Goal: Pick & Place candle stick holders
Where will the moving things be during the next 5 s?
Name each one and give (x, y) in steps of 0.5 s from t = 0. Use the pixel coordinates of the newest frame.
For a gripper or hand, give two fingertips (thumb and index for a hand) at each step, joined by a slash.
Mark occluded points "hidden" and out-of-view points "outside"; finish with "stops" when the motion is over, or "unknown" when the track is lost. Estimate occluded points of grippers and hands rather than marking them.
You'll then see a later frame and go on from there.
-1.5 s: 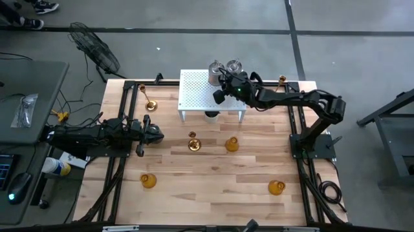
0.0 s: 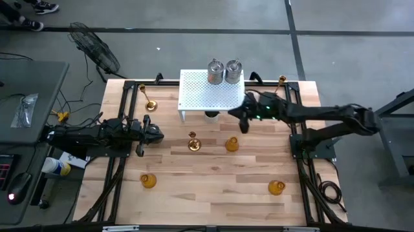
robot's left gripper: (164, 137)/(164, 137) (164, 137)/(164, 137) (164, 137)/(164, 137) (164, 137)/(164, 137) (164, 137)/(164, 137) (164, 137)/(164, 137) (164, 137)/(164, 137) (164, 133)/(164, 133) (164, 131)/(164, 131) (161, 127)/(161, 127) (157, 124)/(157, 124)
robot's right gripper: (228, 112)/(228, 112) (246, 125)/(246, 125) (255, 132)/(255, 132) stops

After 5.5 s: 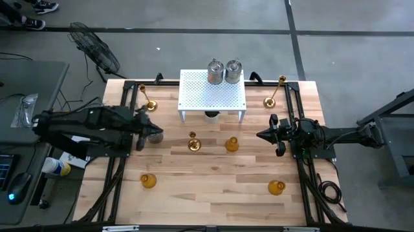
robot's left gripper: (164, 130)/(164, 130) (171, 134)/(171, 134) (168, 137)/(168, 137) (160, 132)/(160, 132) (153, 128)/(156, 131) (144, 124)/(155, 136) (146, 124)/(157, 135) (147, 127)/(158, 138) (149, 127)/(159, 139) (149, 128)/(158, 138) (149, 124)/(159, 134)

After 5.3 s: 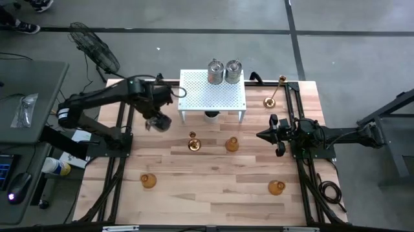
silver metal pot: (157, 121) (173, 103) (182, 85) (187, 74) (190, 74) (193, 75) (194, 75) stops
hand on the left: outside outside outside outside outside (159, 229)/(158, 210) (161, 227)/(160, 207) (162, 226)/(162, 204) (164, 226)/(165, 204) (166, 225)/(168, 203) (164, 227)/(164, 207)
hand on the right: outside outside outside (178, 222)/(182, 217) (180, 220)/(182, 215) (181, 218)/(183, 213) (184, 215)/(188, 210) (185, 216)/(188, 211) (185, 216)/(188, 211) (184, 215)/(187, 211) (180, 221)/(184, 216)
robot's left gripper: (152, 114)/(163, 124) (168, 97)/(179, 106) (175, 78)/(187, 87) (181, 68)/(191, 78) (187, 64)/(194, 76) (189, 64)/(192, 78) (190, 64)/(192, 78) (190, 63)/(192, 78) (193, 62)/(195, 78) (196, 61)/(199, 77) (197, 59)/(200, 75)

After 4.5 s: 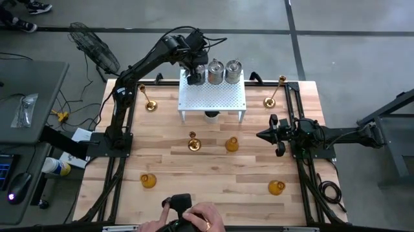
hand on the left: (166, 225)/(168, 203) (164, 227)/(164, 207) (162, 229)/(161, 212) (154, 231)/(149, 219) outside outside outside outside outside outside outside
hand on the right: (184, 215)/(187, 211) (180, 221)/(184, 216) (177, 227)/(182, 221) (162, 230)/(168, 225) outside outside outside outside outside outside outside
robot's left gripper: (196, 61)/(199, 77) (197, 59)/(200, 75) (198, 59)/(201, 75) (172, 61)/(183, 74) (156, 69)/(171, 78) (138, 82)/(155, 85) (138, 96)/(154, 98) (145, 100)/(160, 102) (142, 100)/(156, 101) (136, 97)/(151, 97) (138, 94)/(153, 94)

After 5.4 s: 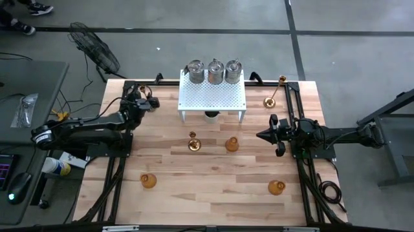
gold candlestick holder: (148, 99) (148, 99) (148, 99) (147, 99) (148, 96) (149, 88) (160, 81) (172, 76) (183, 76) stops
robot's left gripper: (139, 92)/(150, 92) (141, 92)/(148, 92) (143, 92)/(146, 92) (145, 93)/(146, 93) (147, 92)/(147, 92) (149, 80)/(149, 80) (156, 69)/(156, 69) (174, 69)/(174, 69) (184, 69)/(185, 69) stops

